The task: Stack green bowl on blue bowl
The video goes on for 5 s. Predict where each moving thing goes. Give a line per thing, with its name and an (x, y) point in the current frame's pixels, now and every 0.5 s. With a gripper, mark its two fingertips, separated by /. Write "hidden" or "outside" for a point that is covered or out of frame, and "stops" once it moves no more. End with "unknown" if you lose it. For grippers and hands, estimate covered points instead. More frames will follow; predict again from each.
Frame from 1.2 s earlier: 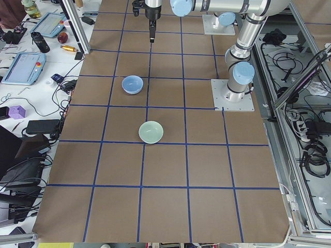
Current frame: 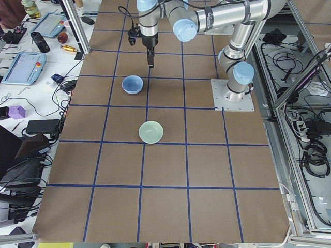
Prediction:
green bowl: (151, 132) (151, 132) (151, 132) (151, 132) (151, 132) (146, 121) (141, 109) (135, 94) (132, 85) (130, 79) (130, 79)
robot gripper: (151, 68)/(151, 63) (150, 96)/(150, 91) (149, 124)/(150, 119) (148, 146)/(149, 139) (147, 148)/(148, 141) (141, 136)/(142, 131) (135, 123)/(136, 119) (128, 106)/(129, 104) (127, 96)/(128, 94) (126, 89)/(127, 87) (127, 88)/(127, 86)

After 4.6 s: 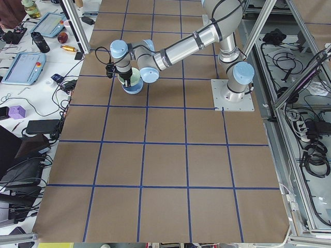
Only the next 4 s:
green bowl: (129, 77) (130, 79) (131, 81) stops
robot gripper: (126, 87)/(127, 85) (127, 89)/(127, 86) (127, 91)/(128, 87) (128, 94)/(129, 89) (133, 75)/(133, 70) (142, 56)/(142, 52) (151, 43)/(152, 38) (153, 42)/(153, 37) (155, 40)/(155, 36)

